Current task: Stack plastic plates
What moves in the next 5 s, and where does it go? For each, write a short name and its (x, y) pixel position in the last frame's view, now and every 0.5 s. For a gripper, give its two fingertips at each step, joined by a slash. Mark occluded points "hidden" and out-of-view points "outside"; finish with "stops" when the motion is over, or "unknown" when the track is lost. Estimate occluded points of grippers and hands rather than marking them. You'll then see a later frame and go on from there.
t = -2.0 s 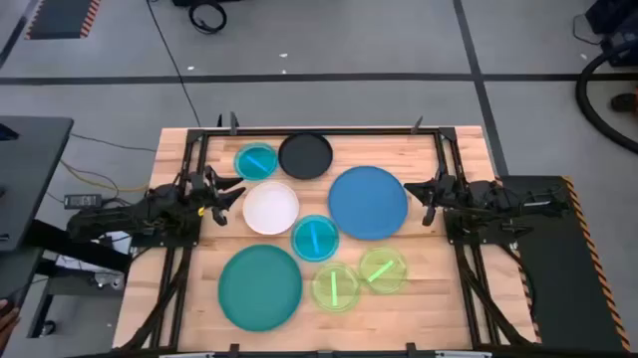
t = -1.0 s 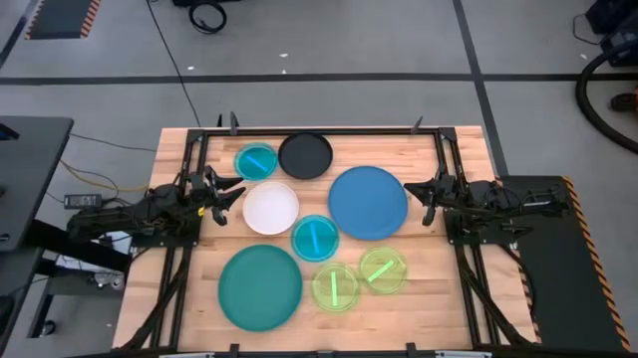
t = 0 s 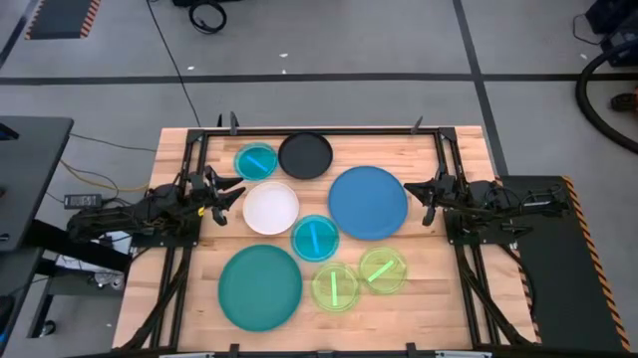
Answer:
robot's left gripper: (243, 180)/(246, 188) (243, 180)/(246, 188) (239, 175)/(241, 183) (241, 179)/(242, 186) (253, 200)/(253, 208) (254, 217)/(252, 225) (256, 219)/(254, 227) (257, 215)/(255, 223) (252, 227)/(250, 236) (255, 222)/(254, 231) (254, 222)/(254, 231)
robot's right gripper: (404, 184)/(404, 184) (404, 184)/(404, 184) (407, 177)/(407, 177) (411, 173)/(411, 172) (390, 185)/(390, 184) (364, 204)/(364, 203) (328, 226)/(328, 226) (300, 253)/(300, 253) (287, 273)/(287, 272) (293, 271)/(295, 267) (294, 271)/(296, 266)

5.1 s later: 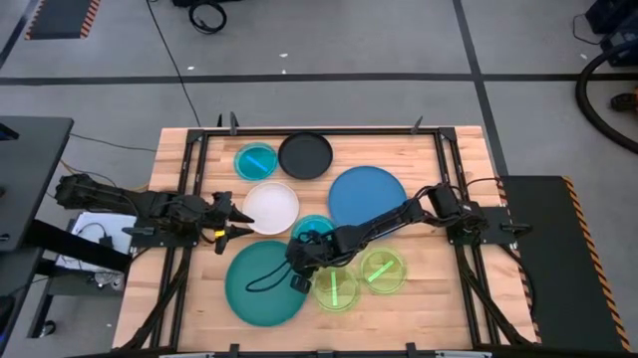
large teal plate: (266, 283) (266, 283) (269, 283) (271, 287) (273, 294) (288, 281) (312, 248) (335, 221) (356, 205) (367, 200) (368, 201)
small translucent green plate: (336, 286) (336, 286) (336, 286) (340, 287) (347, 287) stops
robot's right gripper: (292, 269)/(294, 265) (298, 257)/(300, 252) (301, 260)/(304, 255) (300, 259)/(302, 257) (293, 256)/(293, 255) (302, 240)/(303, 239) (330, 210)/(330, 210) (361, 189)/(361, 189) (381, 181)/(382, 180) (395, 179)/(396, 178) (396, 182)/(400, 180)

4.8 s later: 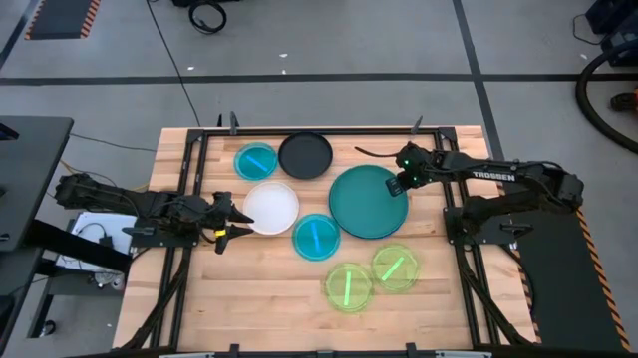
black plate: (305, 155) (305, 155) (305, 155) (305, 155) (305, 155) (305, 155) (311, 158) (327, 166) (343, 173) (357, 182) (366, 194)
robot's right gripper: (397, 181)/(399, 180) (389, 176)/(395, 173) (369, 176)/(374, 173) (331, 180)/(336, 175) (302, 182)/(305, 175) (302, 182)/(303, 175) (310, 180)/(310, 177) (309, 178)/(309, 176) (333, 190)/(333, 188) (343, 208)/(344, 206) (353, 218)/(354, 216)

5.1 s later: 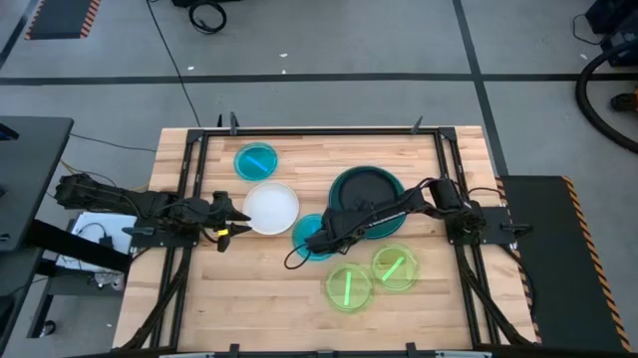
robot's left gripper: (251, 220)/(252, 228) (250, 220)/(251, 228) (250, 220)/(251, 228) (250, 220)/(251, 228) (253, 221)/(254, 229) (255, 220)/(255, 228) (255, 220)/(256, 228) (254, 223)/(250, 234) (254, 216)/(251, 227) (257, 204)/(258, 213) (261, 210)/(263, 219)
robot's right gripper: (354, 219)/(354, 218) (355, 224)/(357, 222) (345, 229)/(347, 224) (288, 248)/(287, 242) (288, 230)/(286, 225) (298, 216)/(295, 211) (299, 213)/(296, 209) (301, 213)/(298, 209) (297, 216)/(293, 213) (296, 218)/(293, 214) (291, 223)/(288, 219)

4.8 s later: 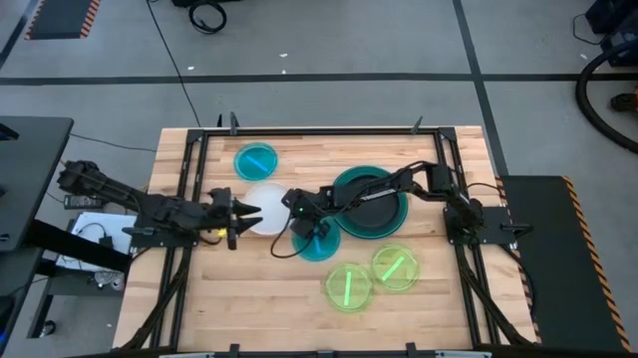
white plate: (268, 209) (272, 201) (276, 192) (285, 184) (316, 173) (344, 173) (361, 187) (367, 193) stops
robot's right gripper: (294, 222)/(291, 219) (290, 222)/(287, 219) (289, 219)/(289, 219) (292, 209)/(292, 208) (301, 189)/(301, 189) (338, 200)/(338, 199) (350, 213)/(350, 213) (357, 214)/(358, 213) (357, 215)/(359, 211) (357, 215)/(359, 210) (348, 217)/(352, 206)

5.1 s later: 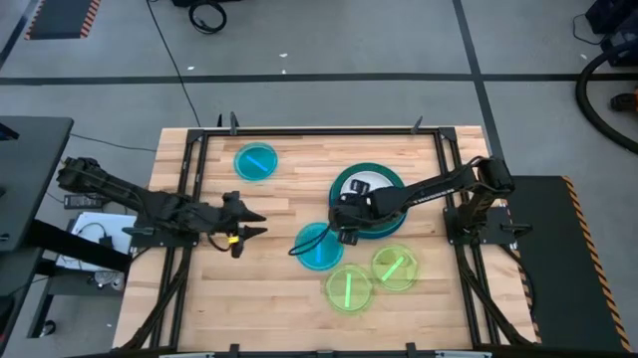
small translucent blue plate: (256, 161) (256, 161) (256, 161) (256, 161) (256, 162) (257, 167) (268, 178) (291, 186) (321, 193) (350, 196) (361, 196)
robot's left gripper: (266, 220)/(268, 229) (261, 203)/(266, 211) (257, 182)/(262, 190) (254, 176)/(257, 184) (254, 179)/(255, 183) (258, 189)/(259, 189) (262, 197)/(262, 197) (286, 209)/(286, 209) (312, 214)/(312, 214) (340, 215)/(340, 215) (345, 209)/(345, 209)
robot's right gripper: (342, 216)/(345, 205) (323, 224)/(325, 213) (321, 239)/(323, 228) (319, 241)/(321, 230) (315, 246)/(317, 235) (317, 244)/(318, 233) (319, 235)/(317, 225) (326, 231)/(325, 220) (350, 230)/(352, 219) (363, 235)/(366, 223) (361, 238)/(364, 226)

